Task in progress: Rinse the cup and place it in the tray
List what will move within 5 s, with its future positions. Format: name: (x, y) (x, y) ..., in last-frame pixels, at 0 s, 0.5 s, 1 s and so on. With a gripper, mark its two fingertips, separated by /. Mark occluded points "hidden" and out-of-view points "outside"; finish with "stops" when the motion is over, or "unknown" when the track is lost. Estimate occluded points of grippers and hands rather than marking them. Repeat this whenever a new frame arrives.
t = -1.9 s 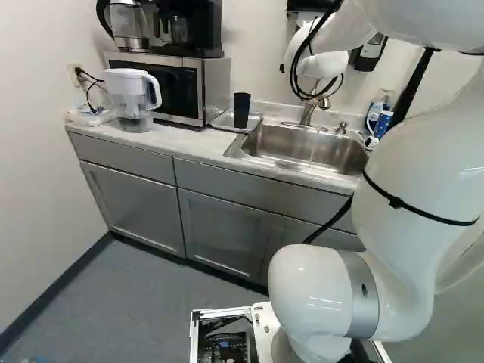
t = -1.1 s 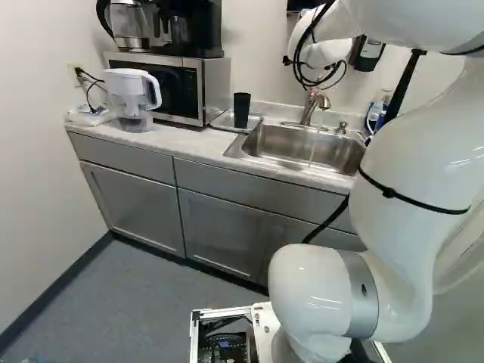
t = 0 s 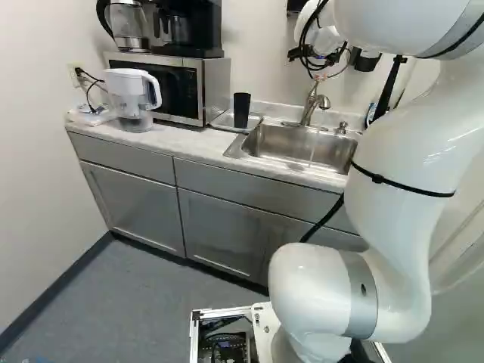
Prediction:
black gripper with orange tips: (291, 61)/(326, 65) (292, 63)/(327, 68) (293, 65)/(327, 70) (292, 65)/(327, 70) (291, 65)/(326, 70) (291, 65)/(325, 70) (291, 68)/(325, 73) stops

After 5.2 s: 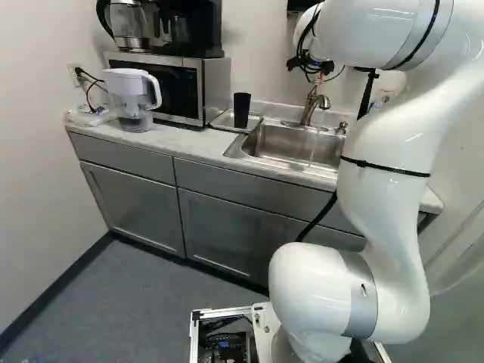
black gripper with orange tips: (288, 71)/(321, 76) (287, 71)/(321, 76) (287, 71)/(321, 76) (287, 73)/(321, 78) (287, 77)/(321, 81) (286, 79)/(320, 83) (285, 81)/(320, 85) (284, 82)/(320, 86) (283, 82)/(321, 86) (285, 88)/(324, 92) (289, 96)/(327, 100)

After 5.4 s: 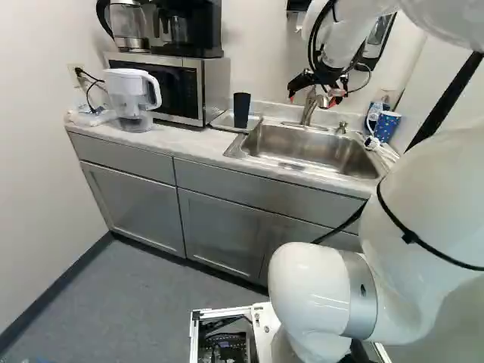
metal faucet handle: (312, 90) (312, 90) (312, 90) (312, 90) (310, 89) (306, 88) (298, 86) (293, 85) (292, 84) stops
black gripper with orange tips: (291, 101)/(330, 107) (302, 103)/(342, 109) stops

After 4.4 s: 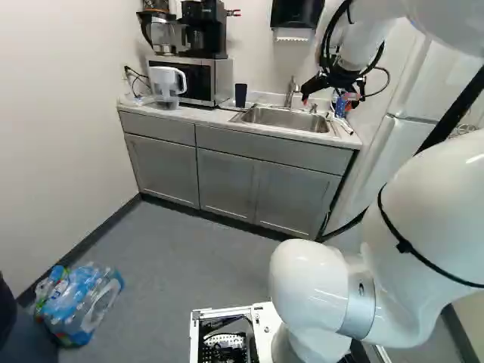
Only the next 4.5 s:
black gripper with orange tips: (305, 104)/(345, 110) (305, 104)/(345, 110) (300, 109)/(341, 115) (296, 114)/(337, 120) (290, 119)/(331, 125) (279, 129)/(321, 135) (267, 141)/(311, 148) (258, 152)/(303, 159) (254, 160)/(299, 167) (250, 166)/(296, 174)

